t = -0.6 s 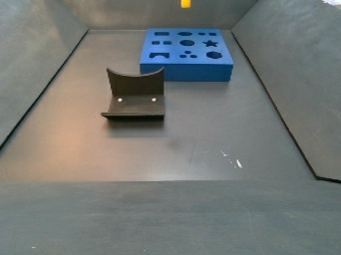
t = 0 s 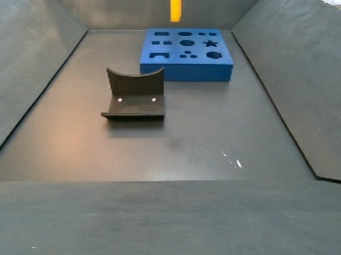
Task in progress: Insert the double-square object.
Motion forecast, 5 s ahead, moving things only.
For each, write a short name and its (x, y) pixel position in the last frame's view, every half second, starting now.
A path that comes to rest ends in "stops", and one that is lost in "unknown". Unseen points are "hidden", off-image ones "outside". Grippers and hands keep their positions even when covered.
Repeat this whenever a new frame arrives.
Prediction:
yellow double-square peg: (176, 10) (173, 11) (171, 12) (172, 12) (168, 13) (164, 14) (163, 15) (163, 17) (162, 18) (160, 19) (160, 22)

